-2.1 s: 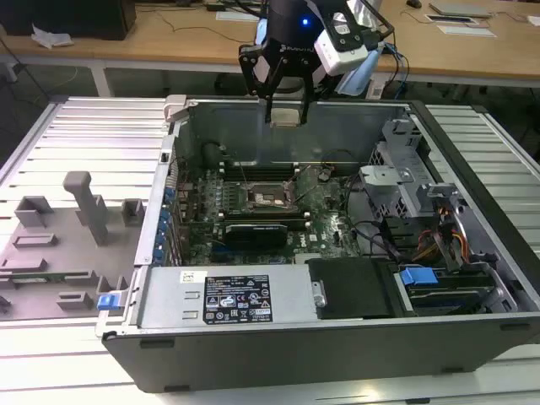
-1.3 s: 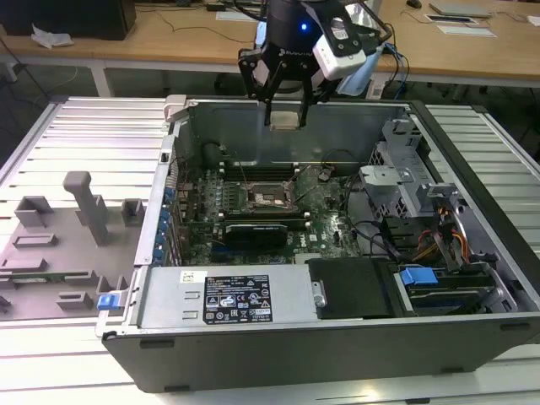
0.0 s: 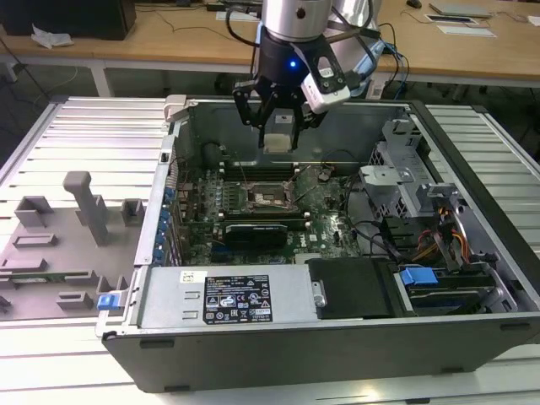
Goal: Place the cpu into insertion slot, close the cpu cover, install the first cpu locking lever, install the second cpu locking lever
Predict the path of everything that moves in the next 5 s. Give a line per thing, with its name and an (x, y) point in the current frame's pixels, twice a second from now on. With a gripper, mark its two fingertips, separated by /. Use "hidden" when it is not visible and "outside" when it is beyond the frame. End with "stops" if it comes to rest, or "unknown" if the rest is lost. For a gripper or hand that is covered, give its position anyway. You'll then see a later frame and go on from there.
silver CPU chip: (278, 143) (275, 148) (274, 151) (275, 152) (276, 152) (276, 153) stops
gripper: (291, 146)/(264, 145) (290, 150)/(262, 149) (289, 154)/(261, 153) (289, 156)/(262, 152) (290, 157)/(263, 151) (291, 158)/(265, 151) (291, 159)/(266, 150) (292, 161)/(268, 150) (292, 162)/(270, 150) stops

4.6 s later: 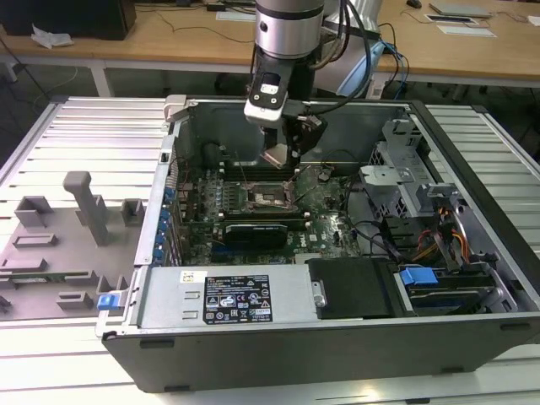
silver CPU chip: (278, 156) (278, 157) (278, 158) (278, 159) (279, 160) (278, 162) (276, 167) (274, 171) (272, 176) (271, 180) (270, 185)
gripper: (291, 164)/(272, 150) (291, 166)/(274, 151) (290, 168)/(276, 151) (289, 170)/(279, 152) (288, 171)/(281, 153) (286, 174)/(281, 156) (284, 176)/(279, 158) (281, 181)/(277, 163) (280, 184)/(276, 166) (277, 189)/(274, 170) (275, 195)/(272, 177)

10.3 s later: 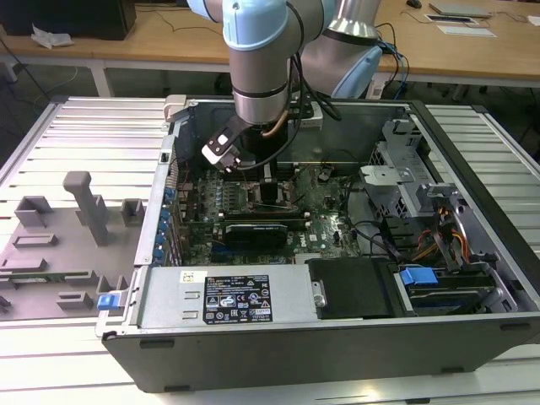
gripper: (270, 205)/(269, 188) (271, 206)/(268, 186) (271, 203)/(269, 183) (271, 202)/(269, 182) (270, 196)/(270, 190) (270, 193)/(270, 193) (266, 193)/(266, 193) (270, 193)/(270, 193) (270, 188)/(270, 188) (271, 179)/(271, 179) (271, 175)/(271, 174)

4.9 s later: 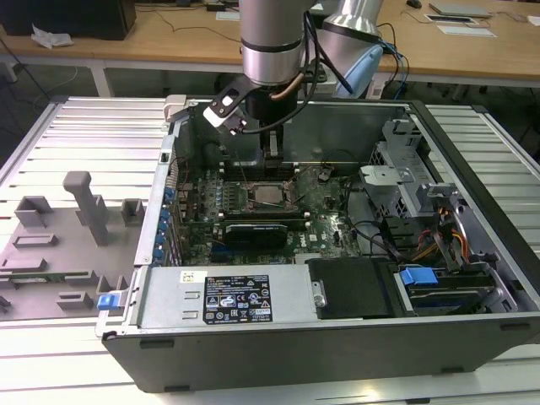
gripper: (271, 175)/(271, 174) (271, 175)/(271, 174) (271, 174)/(271, 174) (271, 174)/(271, 174) (272, 171)/(272, 170) (274, 169)/(274, 169) (281, 169)/(281, 169) (292, 169)/(292, 169) (305, 169)/(305, 169) (315, 169)/(315, 169) (327, 169)/(327, 169)

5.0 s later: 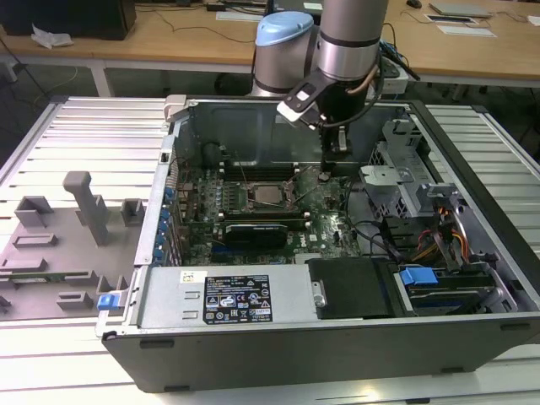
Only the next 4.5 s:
metal CPU socket cover: (303, 184) (303, 184) (303, 184) (303, 184) (301, 182) (295, 181) (284, 181) (278, 185) (273, 191) (269, 195)
gripper: (327, 169)/(327, 169) (328, 172)/(328, 172) (326, 177)/(326, 177) (325, 178)/(325, 178) (316, 179)/(316, 178) (313, 179)/(313, 178) (299, 179)/(299, 179) (292, 179)/(292, 179) (284, 179)/(284, 179) (279, 180)/(279, 180)

